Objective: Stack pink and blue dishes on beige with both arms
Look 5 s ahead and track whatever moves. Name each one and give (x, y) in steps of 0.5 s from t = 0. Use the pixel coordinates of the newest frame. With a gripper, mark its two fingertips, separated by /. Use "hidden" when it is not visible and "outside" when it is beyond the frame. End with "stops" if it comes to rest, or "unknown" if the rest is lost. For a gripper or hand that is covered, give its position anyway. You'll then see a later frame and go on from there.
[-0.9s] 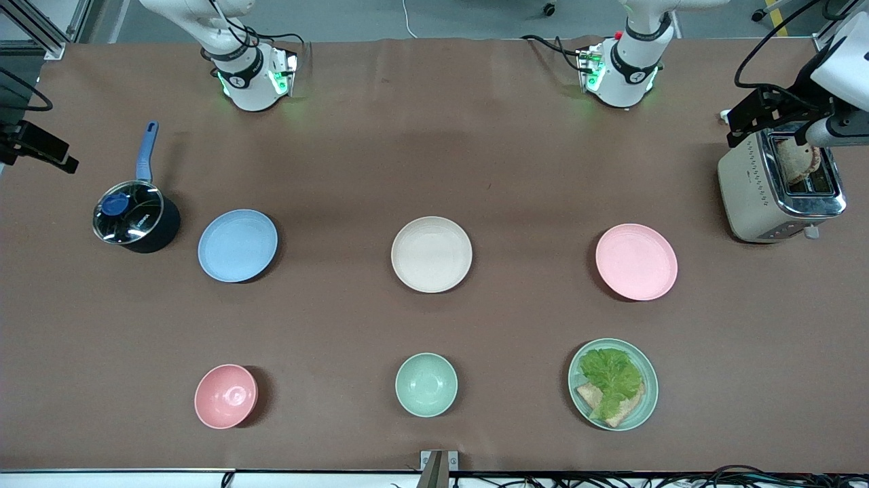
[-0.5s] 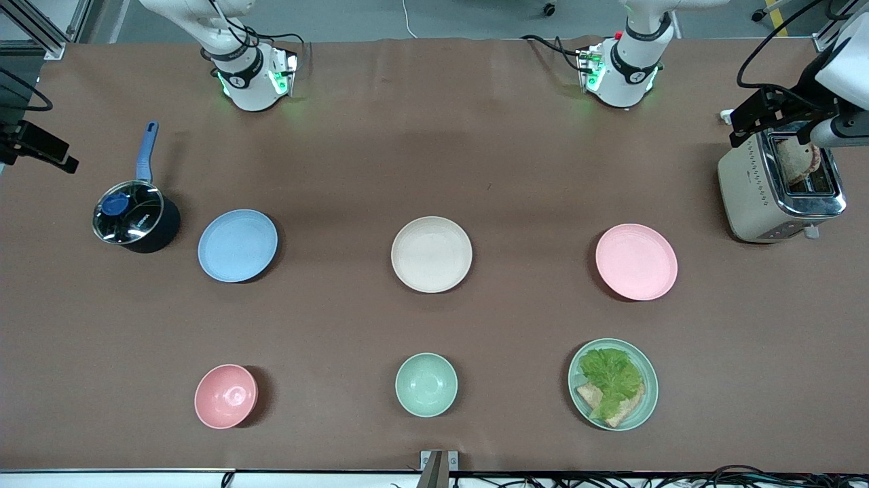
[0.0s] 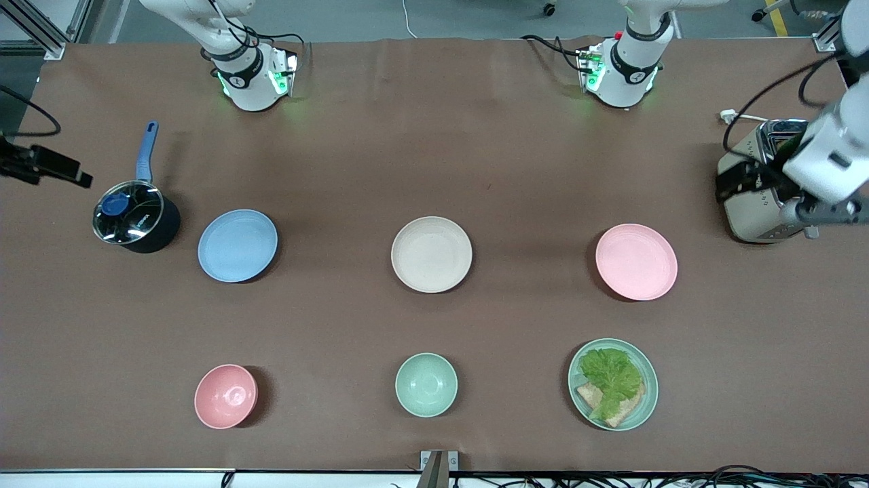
blue plate: (238, 245) (238, 245) (238, 245) (238, 245) (240, 245) (226, 252) (206, 262) (255, 274) (325, 276) (367, 264) (383, 257)
pink plate: (635, 262) (635, 262) (635, 262) (635, 262) (635, 262) (627, 264) (562, 258) (487, 249) (452, 250) (439, 249) (433, 253)
robot's left gripper: (721, 197)/(777, 196) (707, 258)/(749, 264) (689, 270)/(720, 281) (669, 270)/(686, 280) (672, 274)/(675, 276) (673, 282)/(674, 283) (598, 267)/(600, 267) (523, 252)/(524, 252) (490, 250)/(492, 250) (477, 249)/(478, 250) (467, 253)/(484, 254)
robot's right gripper: (40, 178)/(88, 181) (124, 239)/(159, 236) (168, 259)/(196, 252) (188, 254)/(212, 249) (205, 251)/(213, 249) (200, 253)/(202, 253) (155, 260)/(156, 260) (218, 268)/(220, 268) (289, 265)/(290, 265) (330, 254)/(332, 254) (341, 249)/(342, 250)

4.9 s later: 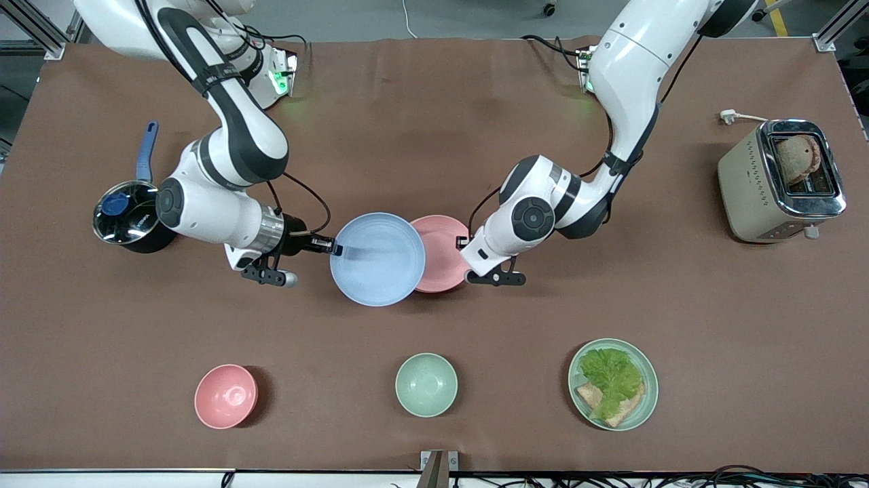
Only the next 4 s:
blue plate: (377, 259) (411, 246) (428, 245) stops
robot's left gripper: (468, 250)/(481, 251) (524, 279)/(565, 278) (638, 262)/(694, 261) (720, 206)/(785, 206) (745, 168)/(814, 170) (749, 149)/(815, 152) (730, 135)/(790, 138) (731, 134)/(792, 134) (726, 138)/(786, 139)
robot's right gripper: (338, 250)/(340, 251) (370, 239)/(372, 239) (399, 240)/(401, 240) (404, 236)/(406, 237) (400, 238)/(403, 239) (383, 243)/(408, 245) (293, 243)/(327, 247) (119, 228)/(163, 242) (20, 179)/(74, 193)

